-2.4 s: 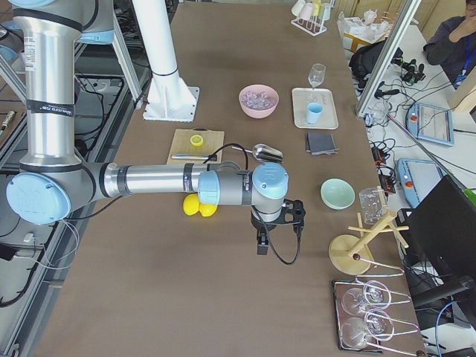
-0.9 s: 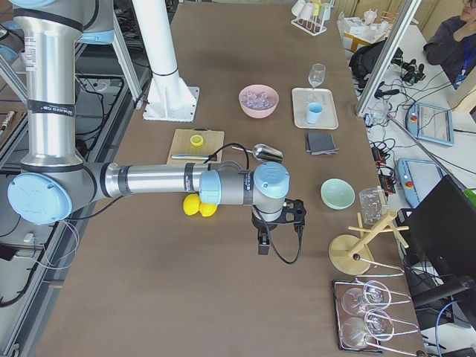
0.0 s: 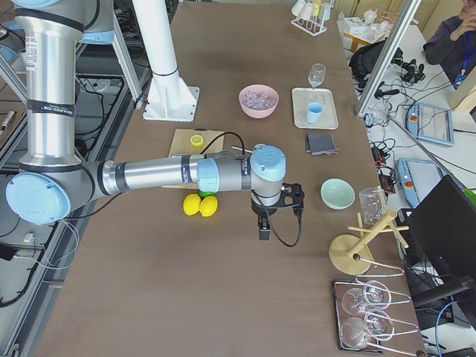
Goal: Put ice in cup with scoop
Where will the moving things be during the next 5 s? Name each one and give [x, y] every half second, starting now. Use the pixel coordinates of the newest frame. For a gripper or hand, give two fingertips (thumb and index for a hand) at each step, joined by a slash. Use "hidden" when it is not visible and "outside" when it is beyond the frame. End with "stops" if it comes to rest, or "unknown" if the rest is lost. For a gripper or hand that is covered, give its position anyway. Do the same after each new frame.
human hand: [469, 19]/[475, 16] [469, 19]/[475, 16] [469, 19]/[475, 16] [469, 21]/[475, 18] [470, 24]/[475, 21] [472, 26]/[475, 23] [473, 27]/[475, 24] [473, 29]/[475, 26] [474, 30]/[475, 28] outside outside
robot's left gripper: outside/[257, 0] outside/[257, 0] outside/[256, 0] [261, 2]/[258, 7] [267, 16]/[259, 20] [270, 30]/[259, 31] [278, 32]/[266, 33] [274, 47]/[259, 48] [269, 61]/[254, 62] [263, 70]/[248, 71] [263, 72]/[248, 74]
robot's right gripper: [262, 212]/[263, 238] [261, 193]/[259, 217] [258, 174]/[256, 195] [253, 147]/[248, 165] [244, 133]/[240, 148] [246, 135]/[243, 149] [244, 142]/[241, 155] [241, 143]/[237, 156] [239, 144]/[236, 156] [239, 144]/[237, 155] [238, 149]/[237, 152]

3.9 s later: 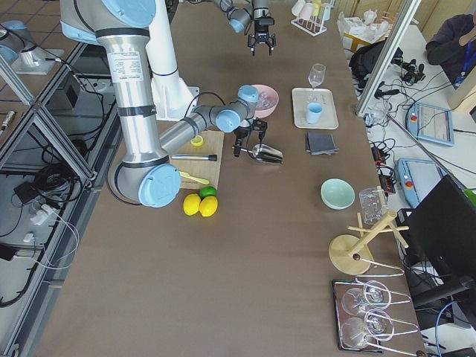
metal scoop: [264, 153] [264, 153] [264, 154] [264, 154] [271, 148] [285, 145] [283, 142] [278, 139] [273, 136] [259, 118] [245, 99]
robot's left gripper: [269, 59]/[254, 60] [264, 69]/[249, 69] [263, 72]/[247, 73] [263, 76]/[248, 77] [264, 81]/[249, 82] [266, 83]/[251, 84] [268, 85]/[253, 86] [269, 86]/[254, 88] [270, 86]/[254, 89] [267, 89]/[251, 91] [265, 90]/[250, 91]
robot's right gripper: [240, 144]/[236, 156] [240, 144]/[237, 155] [239, 148]/[237, 153] [238, 149]/[237, 152] [243, 145]/[242, 149] [259, 150]/[260, 154] [254, 146]/[256, 149] [249, 145]/[252, 148] [251, 144]/[254, 147] [247, 116]/[251, 118] [229, 107]/[232, 109]

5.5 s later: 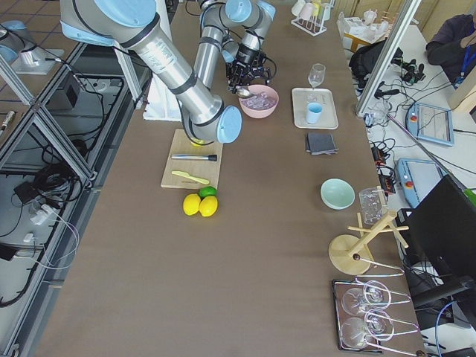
metal scoop: [242, 91] [243, 92] [244, 93] [245, 94] [247, 94] [247, 95] [247, 97] [249, 98] [251, 98] stops
robot's right gripper: [228, 93]/[232, 95] [234, 92]/[238, 94] [233, 95]/[237, 97] [232, 95]/[236, 97] [234, 93]/[238, 95] [234, 95]/[238, 97] [233, 97]/[237, 99] [235, 99]/[238, 101] [238, 103]/[242, 104] [240, 106]/[243, 107] [242, 109]/[245, 111]

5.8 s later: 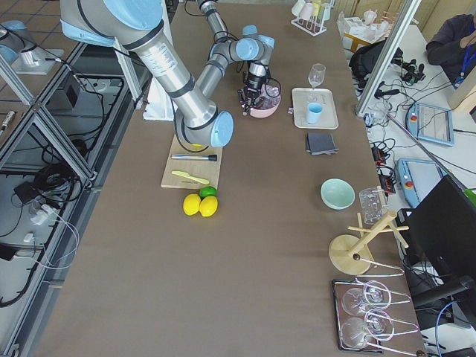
metal scoop: [256, 101] [256, 102] [257, 102] [256, 102] [255, 101] [255, 99] [258, 97] [264, 98] [273, 102] [282, 106] [282, 108]
robot's left gripper: [265, 90]/[250, 93] [265, 90]/[250, 93] [265, 90]/[250, 92] [266, 90]/[251, 92] [266, 89]/[251, 91] [268, 86]/[253, 88] [269, 80]/[254, 83] [272, 70]/[257, 73] [279, 59]/[265, 62] [286, 39]/[274, 45] [279, 17]/[273, 23]
robot's right gripper: [244, 113]/[247, 115] [244, 115]/[248, 116] [245, 116]/[249, 117] [245, 117]/[249, 118] [243, 115]/[247, 116] [241, 112]/[245, 113] [244, 108]/[248, 109] [248, 108]/[252, 109] [250, 111]/[253, 113] [255, 114]/[257, 117] [254, 117]/[255, 121]

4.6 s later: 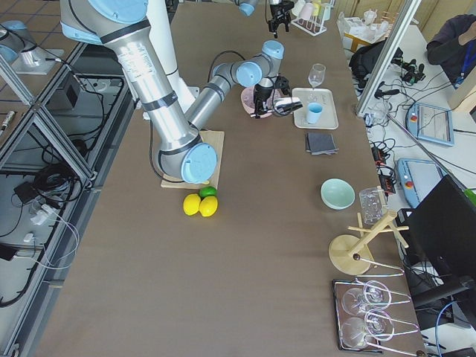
metal scoop: [283, 106] [281, 108] [280, 109] [287, 103] [294, 96] [299, 91] stops
robot's left gripper: [286, 35]/[275, 41] [277, 14]/[272, 20] [270, 7]/[267, 13] [267, 10]/[266, 16] stops
robot's right gripper: [256, 115]/[257, 118] [253, 118]/[254, 121] [252, 113]/[253, 117] [256, 103]/[257, 106] [265, 92]/[265, 95] [277, 84]/[277, 87] [277, 80]/[276, 83] [275, 79]/[274, 82] [275, 77]/[274, 80] stops

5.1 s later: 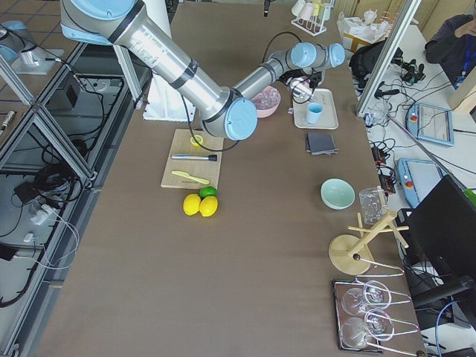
metal scoop: [299, 89] [298, 89] [297, 90] [291, 94] [279, 107] [265, 125] [259, 140] [263, 147] [267, 153] stops
robot's right gripper: [276, 75]/[275, 79] [275, 74]/[273, 77] [275, 75]/[273, 78] [269, 78]/[268, 82] [256, 94]/[256, 98] [235, 120]/[235, 124] [229, 140]/[229, 143] [238, 148]/[238, 152] [239, 151]/[239, 155] [236, 152]/[236, 155] [235, 152]/[235, 156]

